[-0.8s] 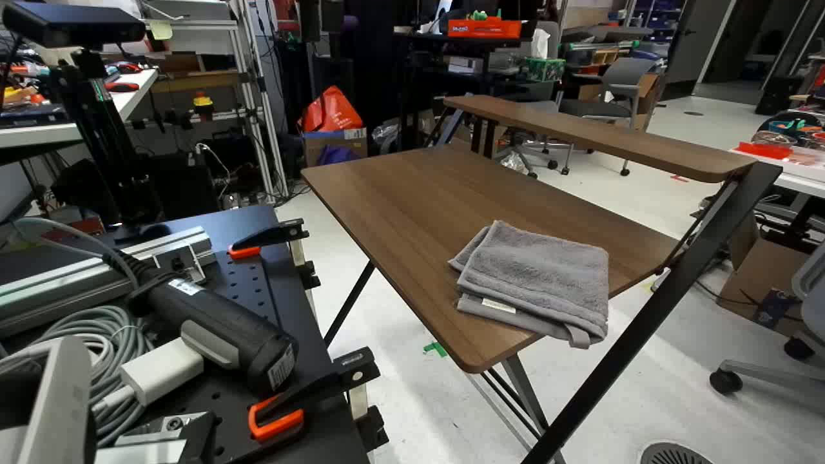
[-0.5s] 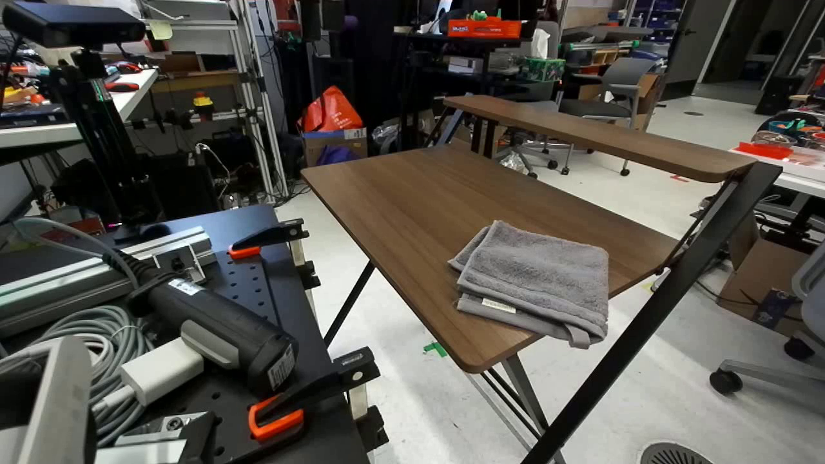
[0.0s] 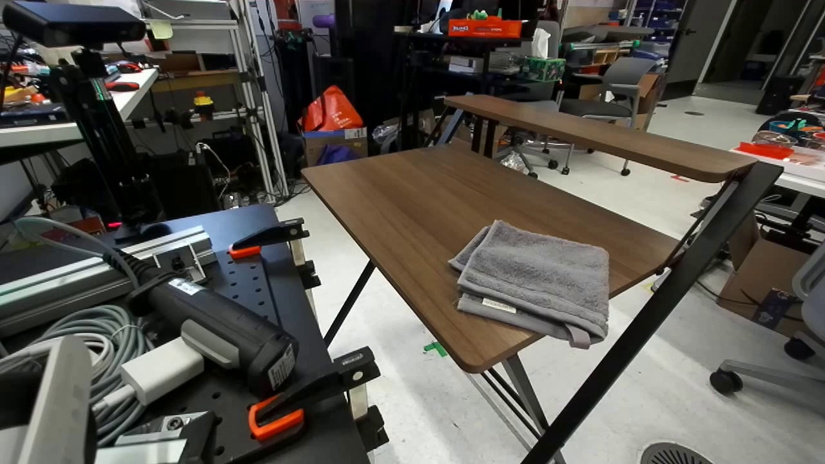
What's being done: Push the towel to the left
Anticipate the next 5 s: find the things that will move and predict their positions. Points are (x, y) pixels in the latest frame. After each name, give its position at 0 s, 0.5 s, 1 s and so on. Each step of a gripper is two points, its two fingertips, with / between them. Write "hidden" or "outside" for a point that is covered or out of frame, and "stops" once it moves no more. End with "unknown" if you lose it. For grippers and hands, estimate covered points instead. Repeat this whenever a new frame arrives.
folded gray towel: (532, 281) (532, 281) (532, 281) (532, 281) (532, 281) (531, 280) (528, 277) (509, 255) (482, 223) (455, 200) (444, 189)
gripper: (363, 30)/(346, 36) (474, 97)/(465, 82) (531, 187)/(543, 155) (527, 250)/(560, 218) (493, 276)/(531, 249) (490, 267)/(523, 240) (481, 272)/(511, 247) (468, 252)/(492, 231) (448, 223)/(466, 206) (426, 202)/(440, 189) (413, 193)/(423, 181)

